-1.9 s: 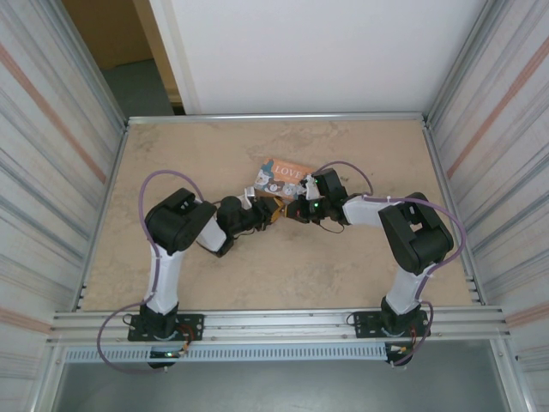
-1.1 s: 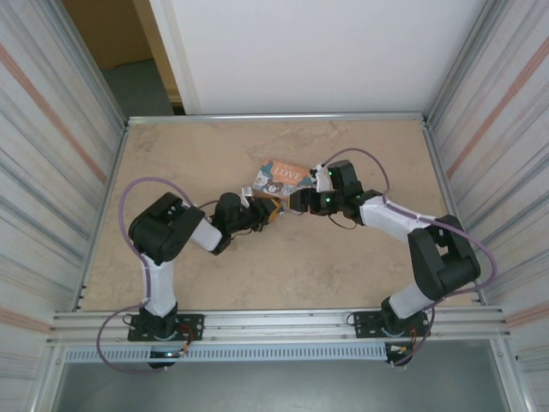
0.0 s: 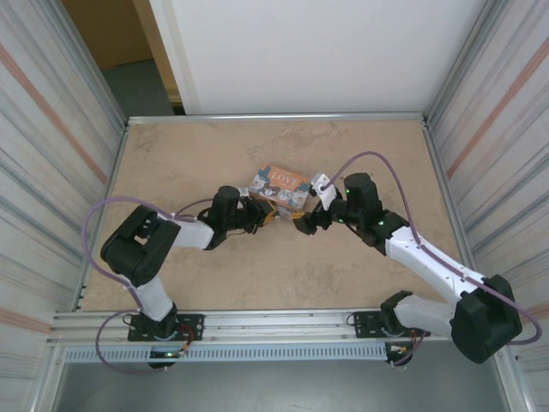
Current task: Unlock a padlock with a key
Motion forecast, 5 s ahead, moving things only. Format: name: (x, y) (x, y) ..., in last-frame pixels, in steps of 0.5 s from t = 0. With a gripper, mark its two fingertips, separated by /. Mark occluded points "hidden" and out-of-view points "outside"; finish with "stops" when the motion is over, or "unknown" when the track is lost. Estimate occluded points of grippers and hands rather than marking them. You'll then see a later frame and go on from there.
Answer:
orange LOVE tin box: (280, 189) (280, 189) (280, 190) (280, 191) (280, 191) (280, 190) (279, 188) (284, 187) (290, 187) (295, 186) (299, 183)
small blue padlock: (274, 213) hidden hidden hidden hidden hidden hidden hidden hidden (295, 212) (301, 208)
small silver key: (278, 218) hidden hidden hidden hidden hidden hidden hidden hidden (299, 216) (304, 214)
robot's left gripper: (276, 209)/(276, 208) (275, 207)/(276, 205) (272, 209)/(273, 207) (272, 209)/(273, 208) (273, 209)/(274, 208) (272, 209)/(273, 207) (272, 207)/(273, 205) (272, 206)/(273, 204) (283, 208)/(284, 206) (296, 211)/(297, 210) (299, 211)/(300, 210)
robot's right gripper: (293, 214)/(309, 191) (285, 225)/(295, 201) (278, 229)/(284, 215) (276, 225)/(280, 217) (276, 220)/(279, 214) (276, 216)/(276, 215) (276, 214)/(276, 213) (276, 212)/(276, 212) (287, 215)/(287, 215) (300, 218)/(300, 218) (303, 219)/(303, 219)

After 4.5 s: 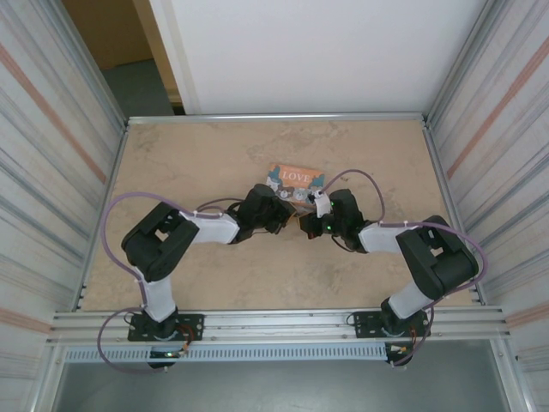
orange LOVE tin box: (295, 186) (299, 183) (302, 180) (305, 178) (308, 178) stops
small blue padlock: (295, 212) (301, 208) (307, 205) (310, 204) stops
small silver key: (299, 216) (304, 214) (309, 211) stops
robot's left gripper: (296, 211)/(297, 210) (299, 211)/(300, 210) (297, 215)/(302, 209) (268, 204)/(276, 195) (252, 194)/(263, 185) (248, 193)/(260, 185) (249, 187)/(263, 179) (263, 176)/(277, 170) (276, 175)/(289, 169) (279, 179)/(291, 173) (275, 182)/(286, 176)
robot's right gripper: (300, 218)/(300, 218) (303, 219)/(303, 219) (308, 215)/(308, 215) (314, 211)/(314, 211) (317, 210)/(318, 210) (323, 212)/(327, 214) (327, 207)/(339, 211) (328, 200)/(348, 207) (326, 199)/(345, 207) (320, 198)/(337, 205) (310, 197)/(324, 202)

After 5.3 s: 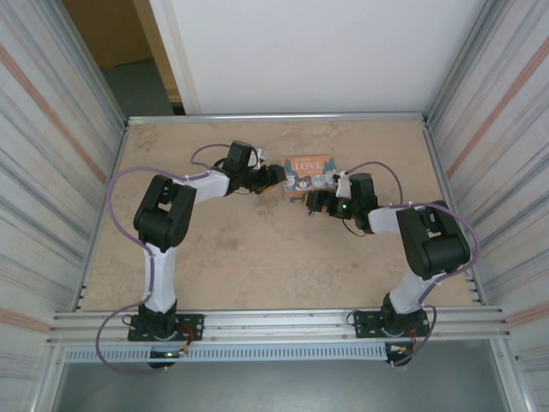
small blue padlock: (312, 206) (312, 206) (311, 205) (310, 205) (309, 204) (310, 204) (312, 203) (315, 201) (317, 200) (324, 196) (335, 196)
small silver key: (311, 214) (310, 213) (310, 212) (308, 212) (306, 211) (307, 212) (309, 209) (311, 207) (313, 204) (319, 201) (330, 201)
robot's right gripper: (307, 199)/(321, 203) (304, 195)/(317, 196) (302, 196)/(312, 197) (303, 197)/(311, 197) (306, 198)/(310, 198) (309, 198)/(310, 198) (314, 198)/(314, 198) (318, 196)/(318, 196) (322, 192)/(322, 192) (329, 188)/(329, 188) (341, 187)/(341, 187)

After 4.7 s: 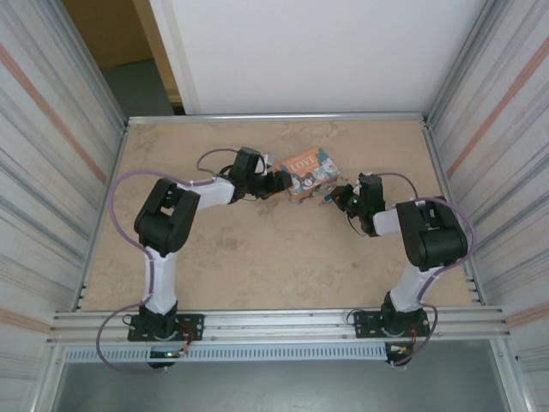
small blue padlock: (329, 197) (340, 195) (340, 203) (339, 214) (330, 232) (322, 247) (316, 254) (313, 256) stops
small silver key: (323, 203) (335, 199) (336, 209) (336, 220) (328, 239) (321, 255) (316, 263) (312, 265) stops
robot's left gripper: (282, 188)/(293, 182) (275, 192)/(287, 185) (262, 185)/(275, 180) (233, 200)/(250, 196) (217, 199)/(236, 196) (201, 201)/(224, 198) (190, 205)/(214, 200) stops
robot's right gripper: (334, 191)/(334, 191) (345, 187)/(345, 187) (347, 194)/(347, 194) (342, 204)/(342, 204) (331, 224)/(331, 224) (320, 242)/(320, 242) (314, 248)/(314, 248) (311, 251)/(311, 251) stops

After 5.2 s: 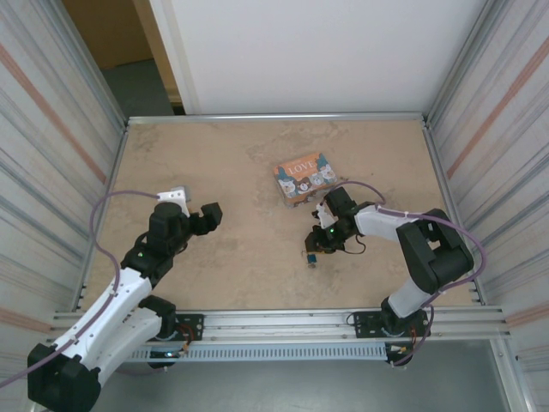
robot's left gripper: (190, 208)/(214, 203) (186, 208)/(211, 203) (180, 209)/(206, 203) (169, 209)/(197, 201) (145, 211)/(176, 198) (132, 212)/(163, 198) (131, 212)/(162, 198) (137, 209)/(168, 199) (144, 204)/(175, 196) (147, 201)/(177, 194) (150, 198)/(180, 193)
robot's right gripper: (307, 250)/(311, 251) (312, 242)/(316, 242) (322, 226)/(330, 227) (340, 213)/(354, 215) (358, 203)/(383, 211) (374, 193)/(400, 203) (376, 197)/(404, 204) (374, 193)/(402, 199) (371, 193)/(398, 197) (368, 188)/(395, 191) (368, 188)/(396, 191)

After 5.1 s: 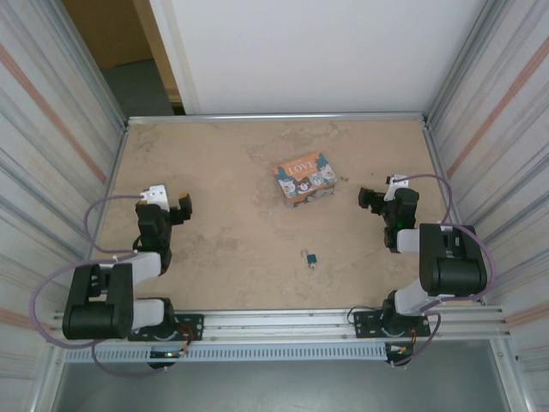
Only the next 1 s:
robot's left gripper: (151, 197)/(181, 192) (156, 199)/(186, 195) (162, 189)/(191, 187)

